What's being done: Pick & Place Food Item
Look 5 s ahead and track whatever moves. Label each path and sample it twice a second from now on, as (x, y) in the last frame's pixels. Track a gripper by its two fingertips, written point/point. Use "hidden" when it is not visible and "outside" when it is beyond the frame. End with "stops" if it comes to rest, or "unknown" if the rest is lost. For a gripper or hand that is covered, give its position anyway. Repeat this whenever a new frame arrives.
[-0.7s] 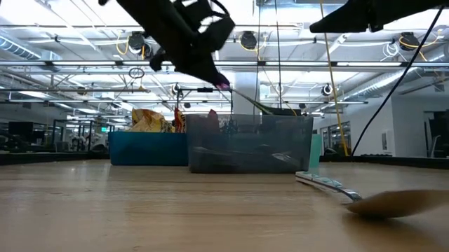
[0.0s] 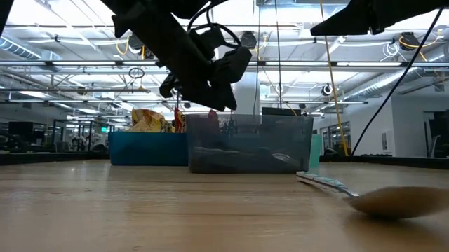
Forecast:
teal-handled utensil: (229, 122) (227, 143) (225, 155) stops
metal spoon with patterned handle: (379, 197) (379, 197) (362, 195) (325, 186) (303, 130) (295, 54) (281, 58) (268, 79) (262, 106) (256, 133) (253, 149)
robot's left gripper: (226, 107)/(236, 105) (228, 113)/(249, 107) (258, 56)/(274, 26) (255, 51)/(271, 21) (256, 49)/(272, 21) (253, 53)/(270, 29) (258, 48)/(262, 42) (217, 64)/(217, 63) (224, 94)/(224, 94) (227, 109)/(232, 107) (213, 58)/(224, 39)
robot's right gripper: (316, 30)/(316, 29) (339, 12)/(319, 23) (337, 157)/(309, 150) (369, 200)/(355, 196) (356, 129)/(355, 129) (318, 57)/(317, 57) (312, 58)/(312, 58) (324, 39)/(322, 35) (327, 34)/(326, 31) (329, 38)/(327, 35) (328, 38)/(327, 35)

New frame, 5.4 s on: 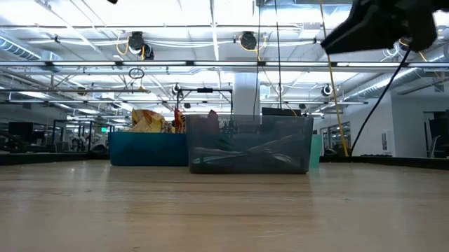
robot's left gripper: outside (138, 66)/(131, 52) (130, 74)/(125, 61) (126, 86)/(121, 74) stops
robot's right gripper: (330, 46)/(326, 40) (304, 51)/(297, 55) (323, 51)/(321, 55) (339, 58)/(337, 62) (341, 77)/(339, 80) stops

